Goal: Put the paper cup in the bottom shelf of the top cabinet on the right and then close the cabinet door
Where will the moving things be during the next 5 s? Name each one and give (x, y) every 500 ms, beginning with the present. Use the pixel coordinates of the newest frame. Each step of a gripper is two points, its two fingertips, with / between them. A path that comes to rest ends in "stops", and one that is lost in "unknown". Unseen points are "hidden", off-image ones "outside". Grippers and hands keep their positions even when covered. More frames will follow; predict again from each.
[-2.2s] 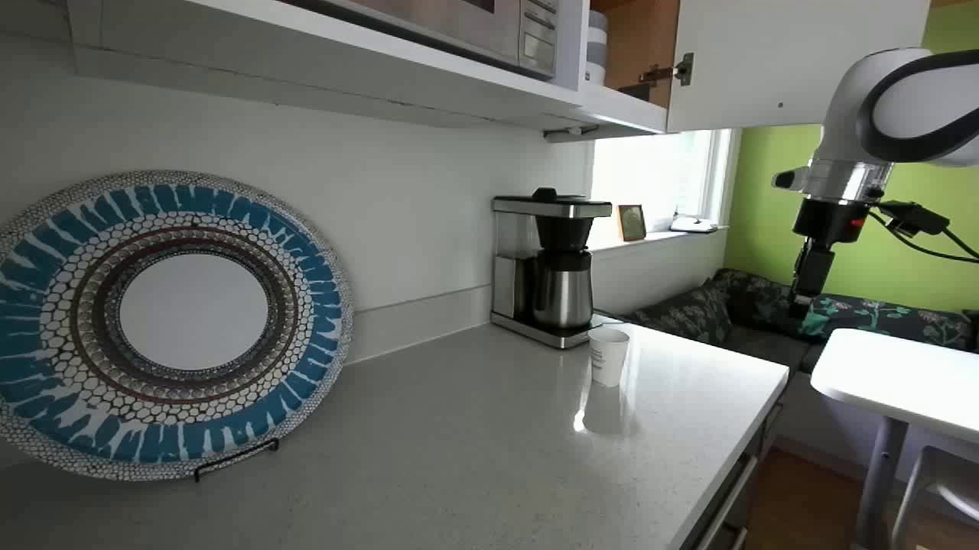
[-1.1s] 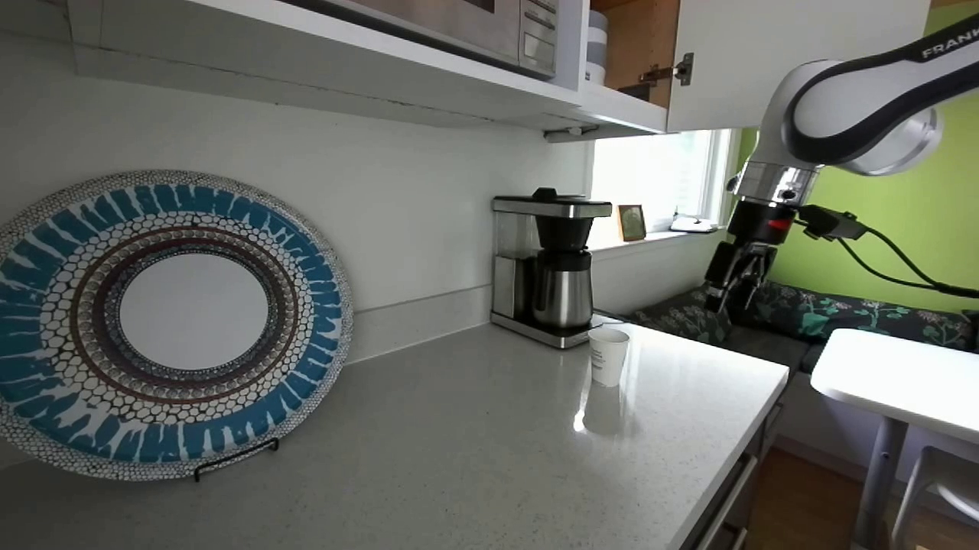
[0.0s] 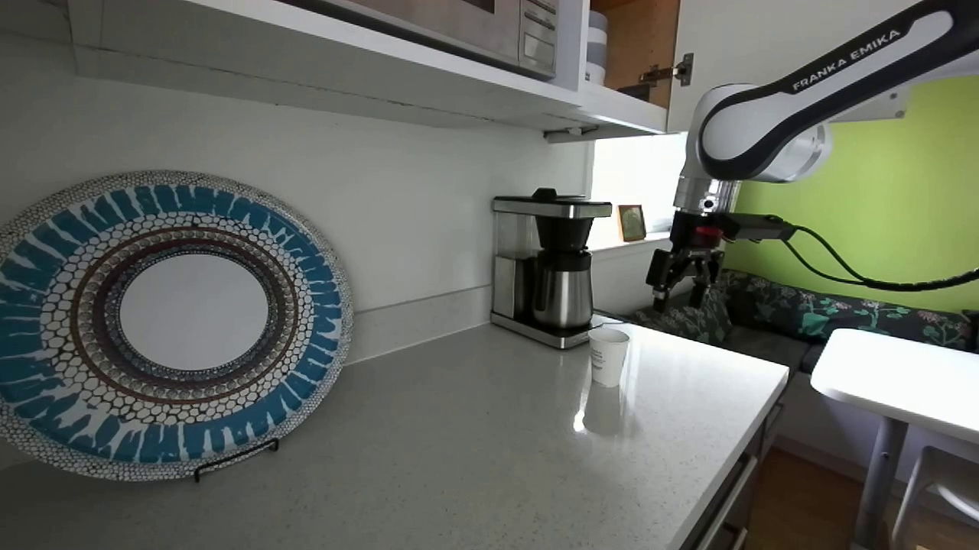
white paper cup: (609, 357) (609, 357) (609, 357) (605, 356) (601, 354) (604, 355) (610, 348) (622, 304) (645, 254) (645, 239) (643, 200)
gripper: (694, 308)/(661, 313) (693, 305)/(659, 311) (675, 325)/(639, 334) (654, 336)/(616, 339) (647, 341)/(608, 341) (633, 353)/(616, 353) (622, 349)/(621, 349) (637, 299)/(635, 299) (660, 243)/(659, 243) (659, 242)/(658, 242) (658, 198)/(657, 198)

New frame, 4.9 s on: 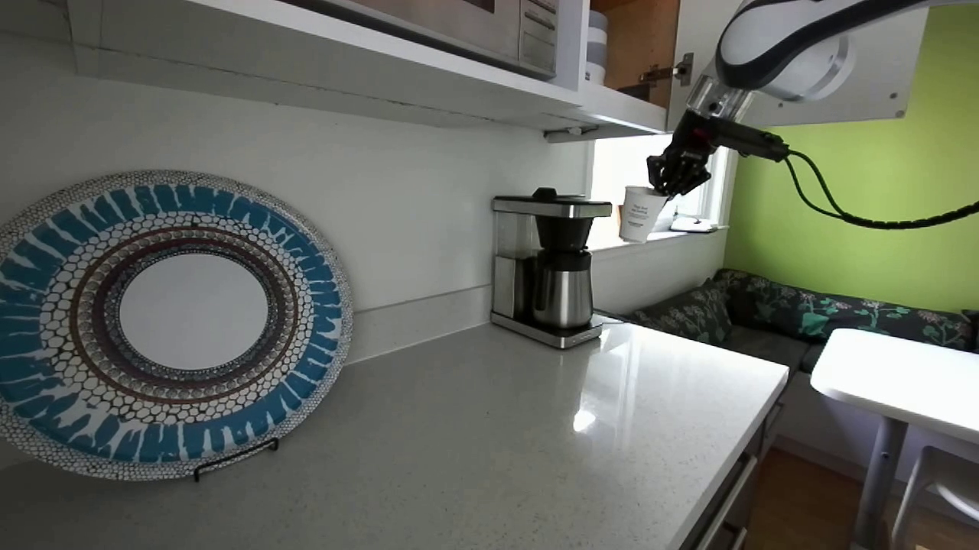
white paper cup: (641, 214) (650, 160) (658, 112) (667, 66) (646, 47) (620, 53) (610, 58) (605, 62) stops
gripper: (656, 211)/(655, 211) (664, 163)/(663, 163) (672, 106)/(671, 105) (684, 66)/(684, 66) (662, 53)/(661, 52) (636, 60)/(635, 59) (623, 71)/(621, 70) (624, 87)/(604, 73) (626, 81)/(593, 55) (633, 85)/(600, 60) (641, 76)/(608, 50)

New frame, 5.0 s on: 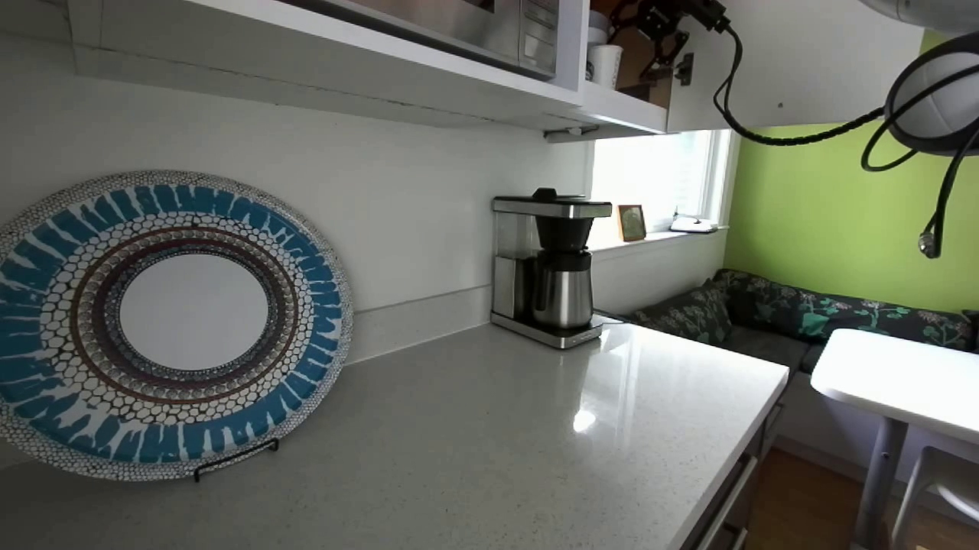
gripper: (641, 76)/(608, 50) (654, 55)/(621, 29) (684, 39)/(651, 15) (716, 20)/outside (755, 3)/outside (809, 17)/outside (820, 39)/(798, 17) (834, 36)/(814, 13) (899, 21)/outside (939, 23)/(929, 4) (975, 21)/(967, 6)

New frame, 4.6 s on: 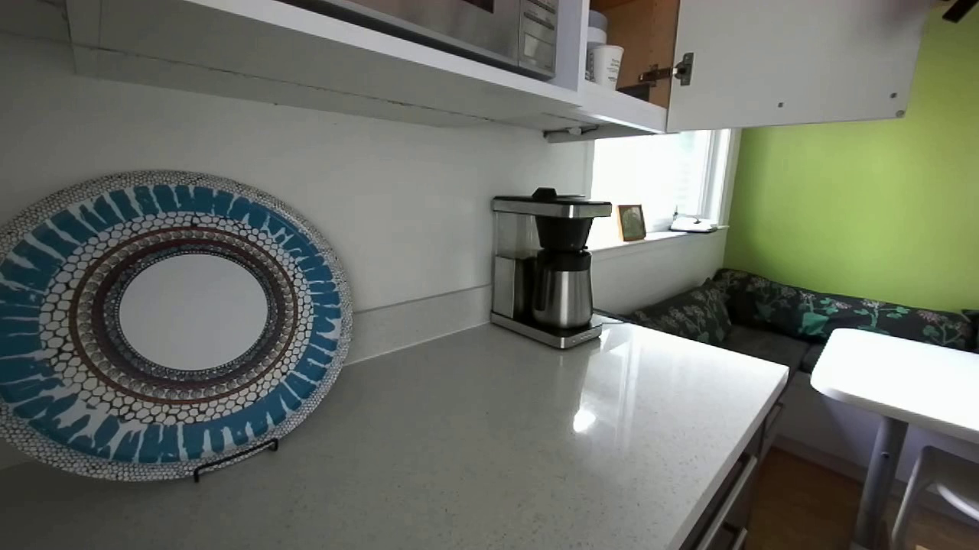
white cabinet door: (795, 58) (795, 58) (795, 58) (795, 58) (795, 58) (797, 57) (792, 55) (783, 54) (755, 53) (723, 52) (689, 52)
gripper: (946, 23)/(937, 4) outside/(971, 9) (946, 22)/(940, 5) (924, 34)/(917, 19) (914, 33)/(909, 20) (898, 30)/(898, 9) outside outside outside outside outside

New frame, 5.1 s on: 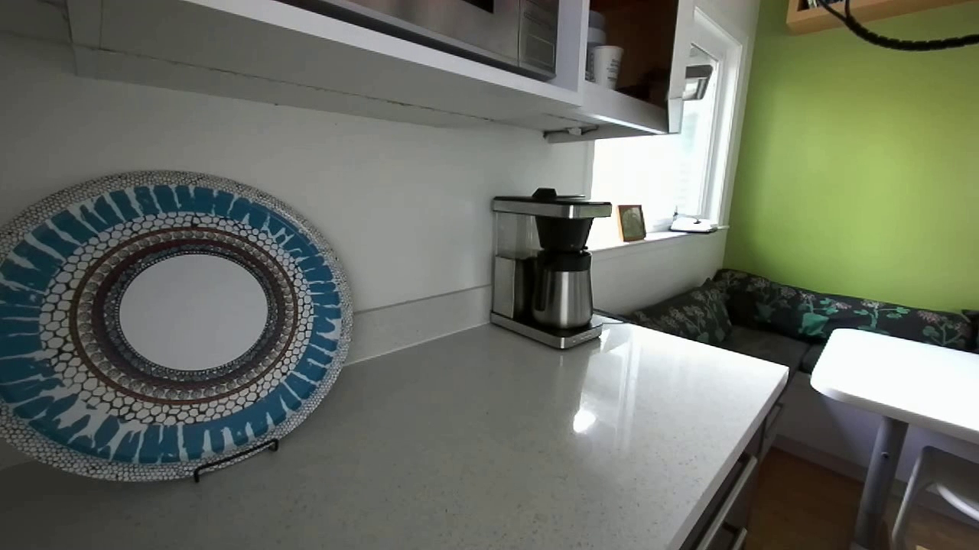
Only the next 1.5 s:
white cabinet door: (681, 52) (645, 56) (636, 58) (636, 58)

